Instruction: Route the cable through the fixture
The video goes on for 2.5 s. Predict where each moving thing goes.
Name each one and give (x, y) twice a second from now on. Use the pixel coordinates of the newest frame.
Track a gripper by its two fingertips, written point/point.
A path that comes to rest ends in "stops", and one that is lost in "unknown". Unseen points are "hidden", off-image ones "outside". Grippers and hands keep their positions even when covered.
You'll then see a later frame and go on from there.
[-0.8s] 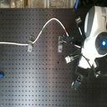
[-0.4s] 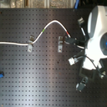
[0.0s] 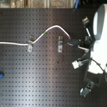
white cable with colored marks: (45, 38) (44, 36) (43, 35) (41, 33) (41, 32) (40, 32)
robot's right gripper: (90, 52)/(90, 50) (91, 49)/(92, 48) (89, 44)/(89, 43) (85, 42)/(85, 41) (84, 42)/(84, 41) (83, 41)/(84, 41)

